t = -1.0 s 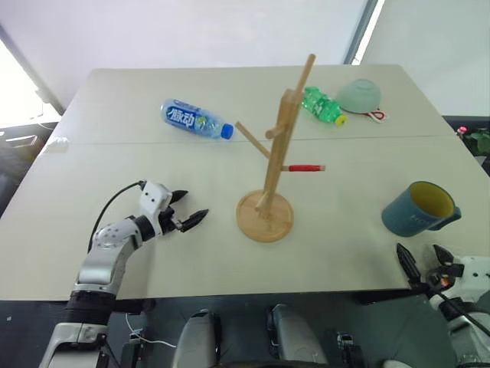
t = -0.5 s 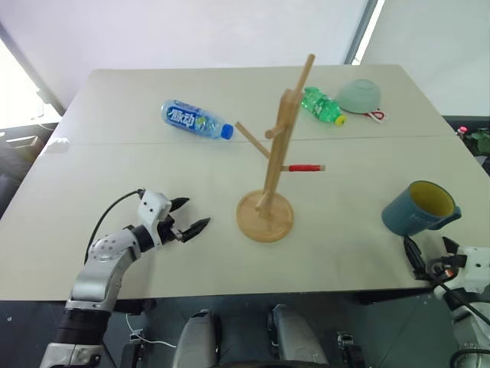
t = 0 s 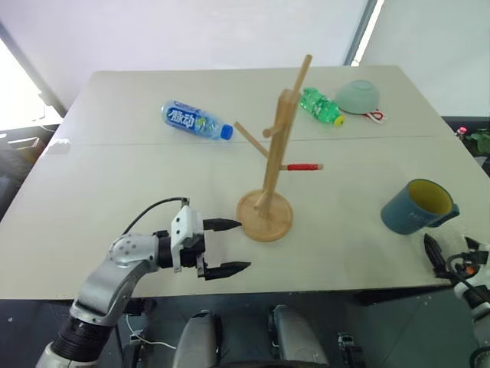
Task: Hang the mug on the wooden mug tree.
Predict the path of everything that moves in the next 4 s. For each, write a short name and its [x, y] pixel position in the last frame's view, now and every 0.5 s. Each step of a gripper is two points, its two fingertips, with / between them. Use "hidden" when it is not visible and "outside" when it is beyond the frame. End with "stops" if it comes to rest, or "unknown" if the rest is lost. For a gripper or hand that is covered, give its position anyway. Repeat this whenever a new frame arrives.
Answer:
blue mug with yellow interior: [418, 208] [416, 207] [402, 208] [373, 214] [344, 216] [324, 201] [306, 194] [295, 198] [295, 197]
left gripper: [242, 224]/[251, 264] [252, 227]/[260, 268] [250, 223]/[258, 265] [243, 214]/[252, 253] [234, 203]/[243, 238] [221, 177]/[232, 213] [222, 171]/[233, 209] [218, 165]/[230, 201] [191, 162]/[211, 182]
right gripper: [426, 234]/[465, 237] [430, 220]/[469, 224] [418, 211]/[449, 213] [390, 203]/[406, 202] [362, 192]/[366, 186] [337, 169]/[342, 163] [317, 164]/[321, 154] [312, 171]/[322, 142] [348, 167]/[369, 139]

